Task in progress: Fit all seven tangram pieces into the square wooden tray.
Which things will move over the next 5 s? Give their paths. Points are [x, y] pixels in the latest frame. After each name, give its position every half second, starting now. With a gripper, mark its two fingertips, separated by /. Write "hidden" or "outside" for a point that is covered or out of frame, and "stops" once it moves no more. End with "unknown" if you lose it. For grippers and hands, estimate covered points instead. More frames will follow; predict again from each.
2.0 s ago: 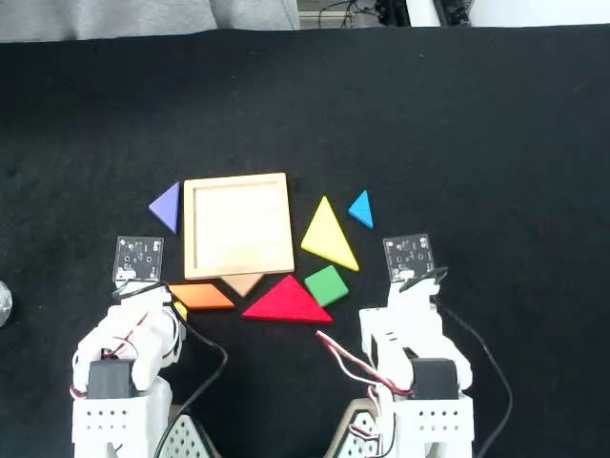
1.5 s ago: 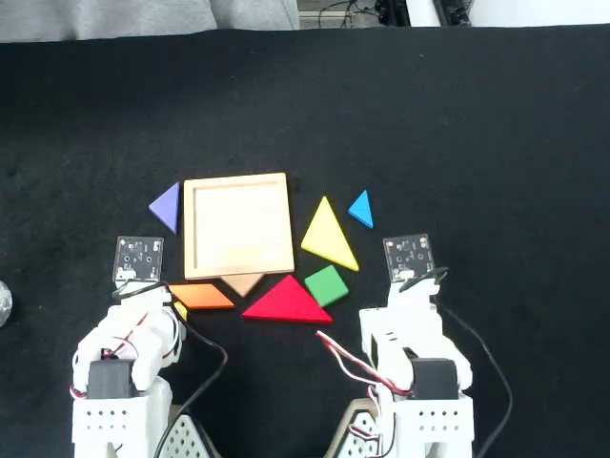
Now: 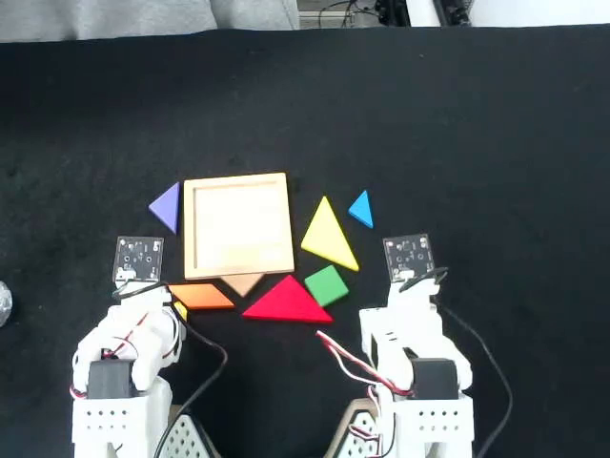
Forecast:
left gripper: [158, 303]/[175, 305] [158, 303]/[175, 305] [158, 303]/[175, 305] [158, 303]/[175, 305] [158, 303]/[175, 305] [158, 303]/[175, 305] [165, 286]/[184, 288] [177, 257]/[197, 258] [188, 227]/[211, 228] [173, 218]/[196, 220] [157, 221]/[183, 223]
right gripper: [382, 302]/[391, 301] [382, 302]/[391, 301] [382, 302]/[391, 301] [382, 302]/[391, 301] [382, 302]/[391, 301] [382, 302]/[391, 301] [381, 288]/[390, 287] [379, 265]/[388, 264] [377, 242]/[386, 241] [391, 185]/[398, 184] [427, 185]/[436, 184]

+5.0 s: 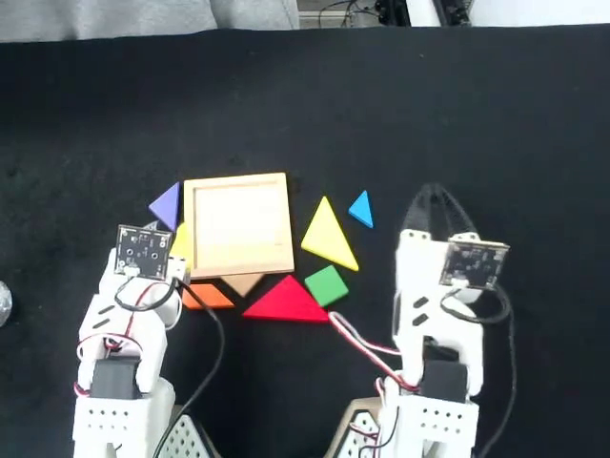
left gripper: [157, 221]/[183, 223] [157, 226]/[184, 227] [157, 227]/[184, 228] [158, 231]/[184, 233] [161, 233]/[185, 235] [154, 222]/[179, 224] [146, 221]/[170, 224] [151, 226]/[176, 225] [152, 227]/[177, 225] [153, 228]/[178, 226] [156, 232]/[181, 229]
right gripper: [427, 185]/[436, 184] [424, 191]/[432, 190] [367, 184]/[375, 182] [350, 173]/[358, 170] [348, 203]/[357, 199] [361, 212]/[372, 209] [362, 215]/[375, 212] [356, 221]/[374, 217] [345, 225]/[366, 219] [326, 235]/[349, 225] [324, 241]/[348, 232]

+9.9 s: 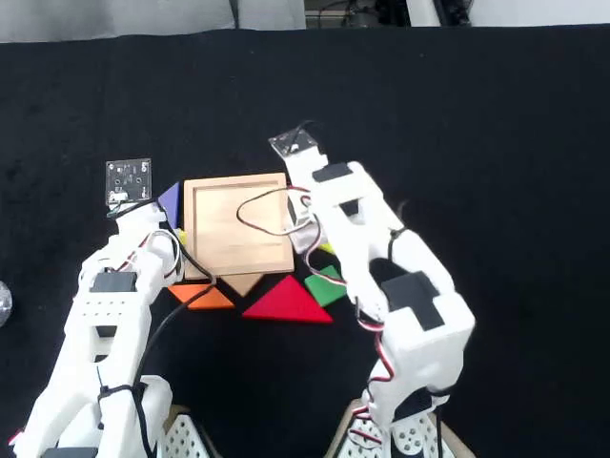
large yellow triangle: [336, 234] [339, 239] [339, 241] [338, 242] hidden hidden hidden [327, 249] [319, 248] [319, 244] [323, 244]
green square: [326, 285] [326, 285] [326, 285] [327, 286] [328, 288] [331, 291] [334, 294] [334, 298] stops
right gripper: [323, 236]/[346, 224] [325, 229]/[348, 220] [326, 239]/[348, 226] [328, 247]/[348, 231] [331, 255]/[348, 234] [333, 259]/[348, 236] [335, 258]/[349, 234] [334, 253]/[349, 230] [329, 249]/[346, 229] [323, 245]/[342, 227] [318, 243]/[337, 227]

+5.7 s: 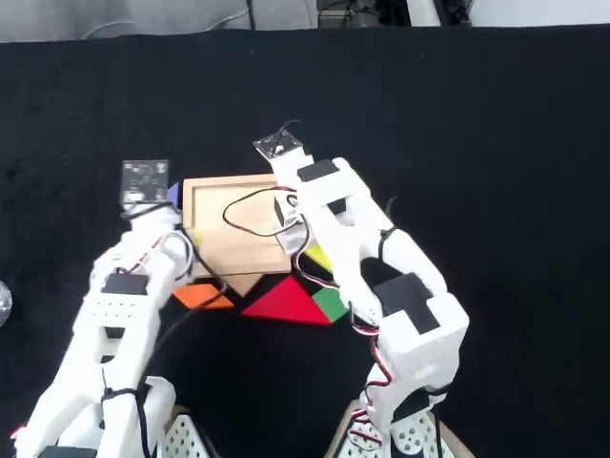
large yellow triangle: [328, 244] [331, 244] [334, 243] [333, 242] [333, 241] [333, 244] [333, 250] stops
left gripper: [171, 234]/[195, 233] [151, 233]/[176, 229] [132, 232]/[156, 226] [164, 232]/[188, 232] [158, 226]/[182, 226] [139, 223]/[164, 220] [140, 230]/[164, 225] [140, 238]/[164, 230] stops
right gripper: [311, 239]/[332, 225] [313, 234]/[335, 223] [315, 229]/[338, 221] [313, 227]/[336, 222] [311, 225]/[335, 222] [312, 225]/[336, 222] [317, 225]/[341, 221] [321, 226]/[345, 219] [325, 258]/[347, 241] [322, 261]/[343, 244] [320, 262]/[340, 246]

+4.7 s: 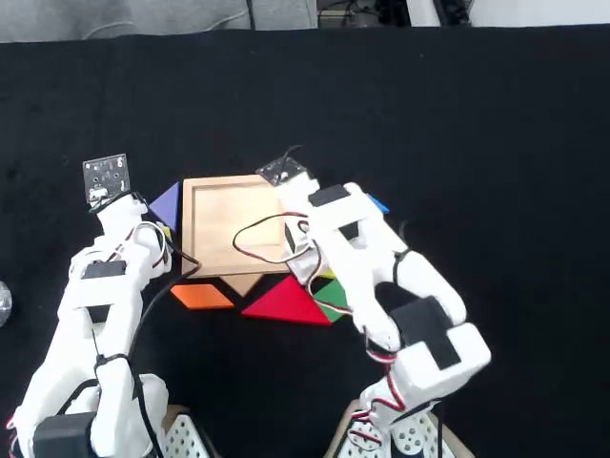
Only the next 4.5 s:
large yellow triangle: [331, 255] [331, 255] [332, 256] [298, 229] [271, 217] [257, 227] [250, 233] [247, 239] [244, 246] [234, 244]
left gripper: [141, 238]/[165, 230] [141, 238]/[165, 230] [141, 238]/[165, 230] [136, 237]/[160, 229] [131, 232]/[154, 224] [127, 225]/[150, 217] stops
right gripper: [320, 262]/[341, 245] [320, 261]/[339, 246] [322, 260]/[341, 246] [287, 230]/[307, 218] [259, 213]/[280, 207] [244, 217]/[266, 220] [245, 223]/[265, 224] [259, 233]/[276, 224] [274, 243]/[287, 224] [245, 258]/[257, 239]

